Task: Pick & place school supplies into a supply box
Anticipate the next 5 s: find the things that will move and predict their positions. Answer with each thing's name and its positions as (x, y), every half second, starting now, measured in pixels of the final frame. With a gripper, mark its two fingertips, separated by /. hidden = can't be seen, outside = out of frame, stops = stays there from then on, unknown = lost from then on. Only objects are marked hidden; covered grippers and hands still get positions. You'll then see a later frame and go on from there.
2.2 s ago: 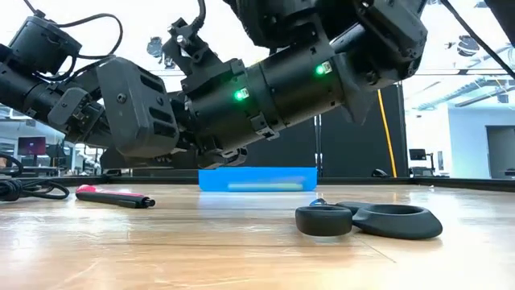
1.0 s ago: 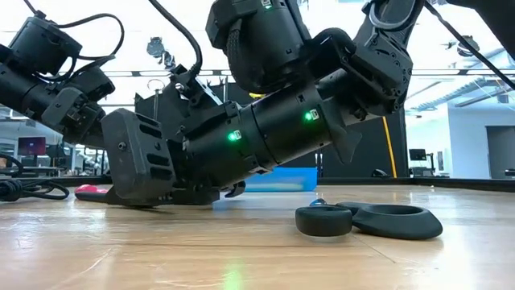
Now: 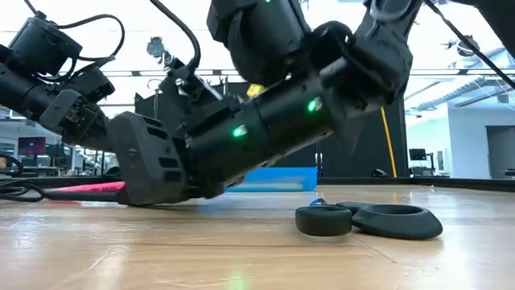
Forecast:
pink pen: (111, 189) (122, 150) (130, 129) (159, 131) (143, 151) (159, 190) (159, 194) (156, 194) (152, 195) (148, 195) (158, 178)
black pen: (105, 197) (117, 159) (129, 135) (159, 138) (145, 158) (159, 197) (160, 200) stops
robot's right gripper: (108, 193)/(113, 192) (115, 155)/(120, 155) (130, 129)/(134, 129) (159, 130)/(162, 129) (146, 148)/(150, 148) (156, 187)/(164, 190) (166, 188)/(167, 188) (165, 185)/(175, 188) (159, 200)/(171, 201) (158, 225)/(160, 224) (152, 198)/(154, 198)

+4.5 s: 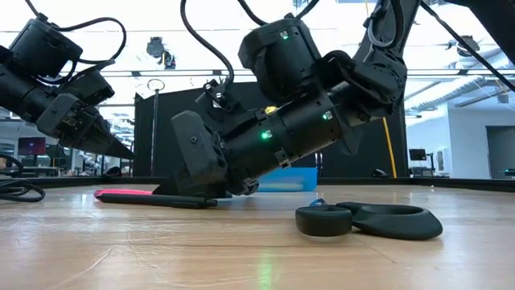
pink pen: (148, 195) (158, 178) (169, 162) (206, 141) (244, 128) (257, 150) (261, 170) (262, 178) stops
robot's right gripper: (158, 225)/(160, 224) (152, 198)/(154, 198) (158, 156)/(160, 156) (206, 131)/(208, 130) (246, 125)/(247, 125) (256, 140)/(258, 139) (254, 136)/(257, 136) (233, 113)/(240, 113) (215, 72)/(222, 75) (215, 74)/(223, 76) (208, 77)/(215, 82)

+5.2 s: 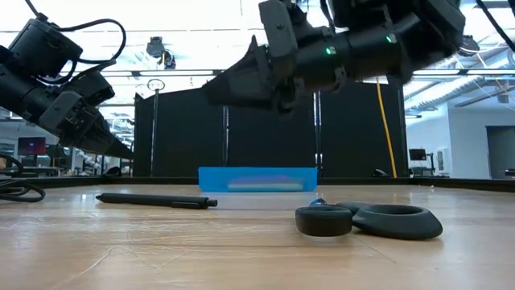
black pen: (157, 201) (152, 200) (146, 199) (143, 199) (142, 200) (142, 198) (143, 182) (182, 129) (218, 134) (244, 143) (253, 158)
robot's right gripper: (190, 87)/(199, 94) (129, 126)/(145, 129) (132, 178)/(148, 177) (130, 202)/(146, 202) (137, 211)/(139, 211) (133, 192)/(135, 191) (132, 176)/(135, 176) (164, 126)/(167, 126) (213, 132)/(215, 131) (242, 137)/(243, 136) (243, 142)/(246, 141)

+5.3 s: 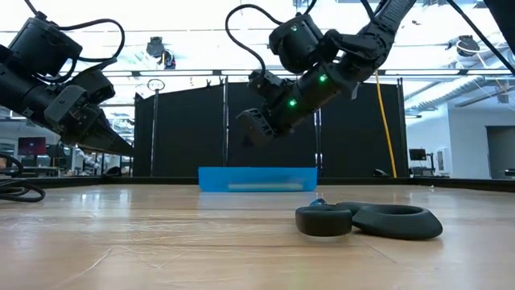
robot's right gripper: (242, 139)/(245, 138) (239, 138)/(243, 137) (230, 130)/(234, 129) (219, 86)/(224, 87) (211, 62)/(215, 64) (217, 75)/(222, 78) (236, 89)/(240, 93) (238, 105)/(242, 110) (238, 109)/(242, 113) (244, 122)/(247, 125) (245, 122)/(248, 125)

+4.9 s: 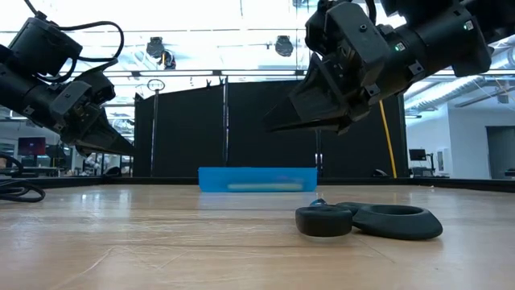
black-handled scissors: (366, 218) (366, 218) (366, 218) (366, 218) (366, 218) (366, 218) (366, 218) (351, 218) (351, 218) (313, 222) (370, 220)
robot's left gripper: (131, 151)/(130, 149) (131, 151)/(131, 149) (131, 151)/(130, 149) (131, 150)/(131, 149) (139, 137)/(138, 135) (141, 132)/(141, 130) (146, 122)/(145, 121) (145, 125)/(144, 123) (144, 125)/(144, 123) (143, 129)/(142, 127) (143, 129)/(142, 127)
robot's right gripper: (244, 122)/(247, 125) (245, 125)/(251, 130) (259, 155)/(270, 163) (249, 134)/(260, 153) (273, 70)/(282, 104) (321, 67)/(341, 106) (354, 128)/(378, 160) (324, 176)/(350, 203) (339, 188)/(363, 209) (319, 242)/(345, 252) (379, 260)/(391, 260)

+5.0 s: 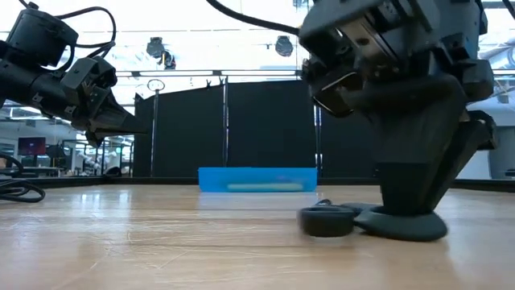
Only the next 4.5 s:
black-handled scissors: (370, 220) (398, 214) (387, 213) (376, 200) (351, 175) (317, 148) (283, 121) (265, 116) (260, 127) (263, 147)
robot's right gripper: (379, 260)/(391, 260) (394, 255)/(401, 253) (411, 270)/(412, 270) (398, 240)/(398, 240) (365, 185)/(365, 185) (335, 158)/(335, 158) (300, 129)/(300, 129) (283, 111)/(283, 111) (280, 126)/(280, 126) (288, 135)/(288, 135)

